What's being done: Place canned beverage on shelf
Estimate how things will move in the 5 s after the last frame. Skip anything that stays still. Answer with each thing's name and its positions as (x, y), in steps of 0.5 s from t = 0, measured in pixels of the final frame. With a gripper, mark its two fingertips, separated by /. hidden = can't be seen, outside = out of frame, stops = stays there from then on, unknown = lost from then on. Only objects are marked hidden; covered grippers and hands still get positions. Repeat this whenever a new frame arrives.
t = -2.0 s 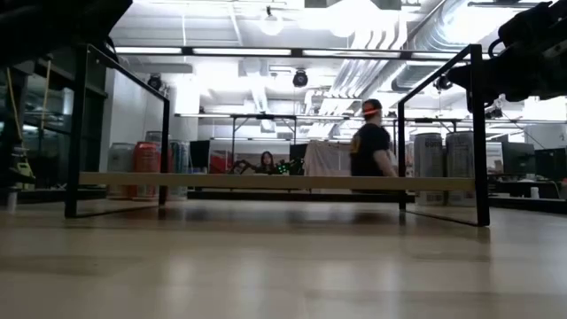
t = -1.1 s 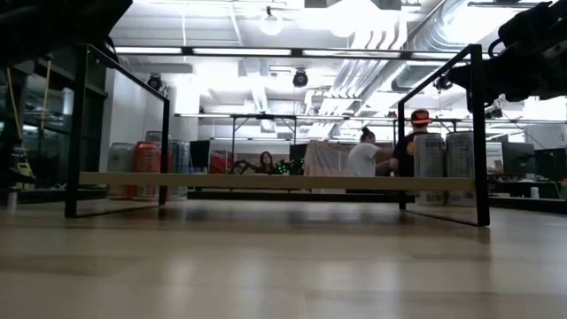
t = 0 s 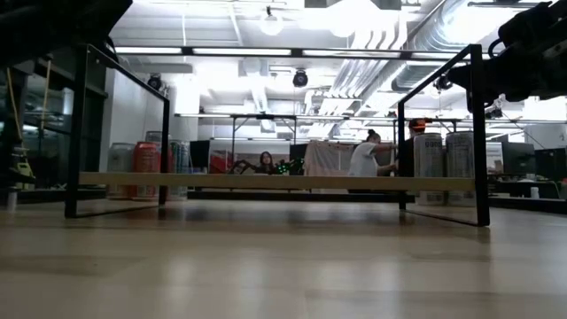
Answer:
slim silver beverage can: (429, 169) (429, 169) (429, 169) (429, 169) (429, 169) (429, 169) (429, 169) (428, 169) (393, 131) (347, 56) (344, 64)
robot's right gripper: (445, 77)/(445, 77) outside outside (401, 43)/(429, 62) (402, 112)/(434, 115) (412, 137)/(442, 134) (411, 141)/(440, 139) (418, 141)/(438, 139) (390, 108)/(408, 109) (343, 1)/(353, 19) (352, 24)/(351, 38)

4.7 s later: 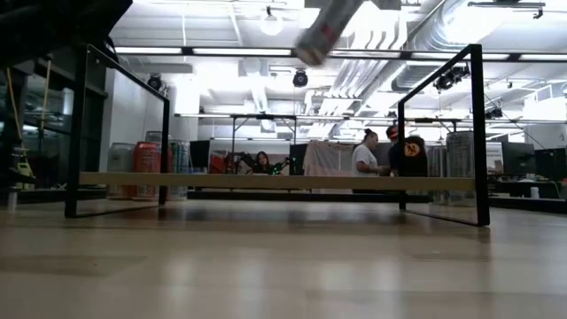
slim silver beverage can: (330, 25) (340, 87) (338, 101) (363, 97) (403, 100) (412, 112) (416, 123) (411, 122) (406, 122) stops
wooden shelf with black metal frame: (280, 172) (280, 172) (280, 172) (297, 172) (326, 172) stops
robot's right gripper: outside/(356, 7) (344, 49)/(344, 60) (336, 64)/(347, 74) (376, 64)/(387, 73) (403, 58)/(402, 70) (414, 65)/(389, 71) (419, 85)/(399, 91) (409, 81)/(388, 90) (423, 68)/(401, 78) (366, 45)/(363, 56) (361, 82)/(361, 82)

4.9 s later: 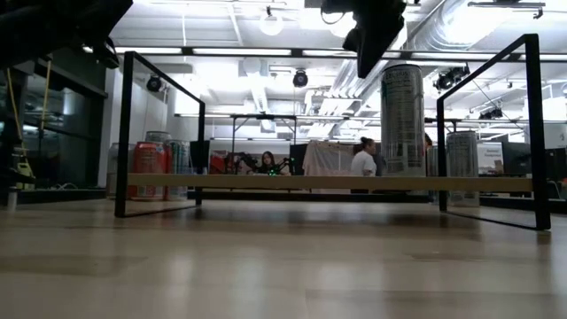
slim silver beverage can: (403, 121) (415, 121) (428, 123) stops
robot's right gripper: (361, 79)/(361, 80) (385, 89)/(385, 89) (402, 90)/(402, 90) (392, 83)/(392, 83) (381, 30)/(381, 30) (422, 70)/(427, 70) (438, 107)/(464, 100) (436, 120)/(465, 114) (450, 129)/(481, 124) (445, 127)/(475, 125) (444, 138)/(475, 135)

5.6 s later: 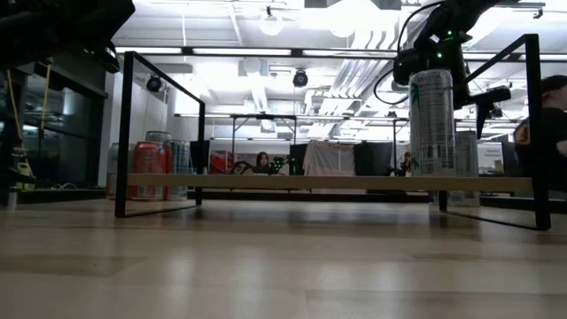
slim Celsius Peach Vibe can: (462, 169) (463, 169) (453, 151) (387, 90) (381, 73) (392, 68) (383, 84) (358, 100) (334, 108) (331, 110) (326, 111)
robot's right gripper: (448, 140)/(477, 136) (449, 141)/(475, 136) (444, 122)/(470, 120) (393, 63)/(411, 75) outside/(361, 1) (377, 3)/(381, 24) (368, 35)/(364, 51) (332, 57)/(329, 70) (323, 57)/(321, 70) (323, 61)/(319, 72) (312, 66)/(310, 80)

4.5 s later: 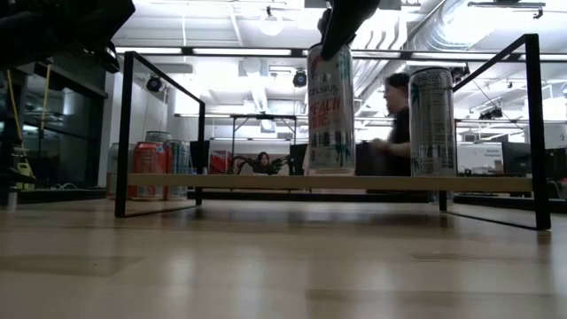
robot's right gripper: (323, 61)/(319, 72) (312, 66)/(310, 80) (311, 67)/(309, 81) (318, 68)/(315, 82) (335, 62)/(325, 79) (328, 31)/(312, 39) outside/(316, 9) (356, 40)/(304, 42) (351, 67)/(299, 69) (349, 63)/(301, 75) (344, 58)/(303, 79)

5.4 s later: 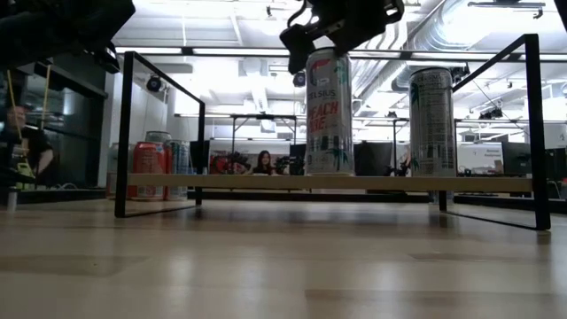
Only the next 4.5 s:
slim Celsius Peach Vibe can: (330, 112) (330, 112) (328, 109) (327, 105) (346, 87) (371, 72) (408, 76) (433, 87) (451, 103) (447, 111)
robot's right gripper: (333, 56)/(294, 74) (353, 67)/(304, 76) (343, 72)/(304, 78) (338, 57)/(310, 67) (339, 44)/(338, 61) (370, 28)/(398, 41) (389, 36)/(421, 43) (426, 50)/(455, 55) (428, 73)/(459, 78) (431, 73)/(465, 76)

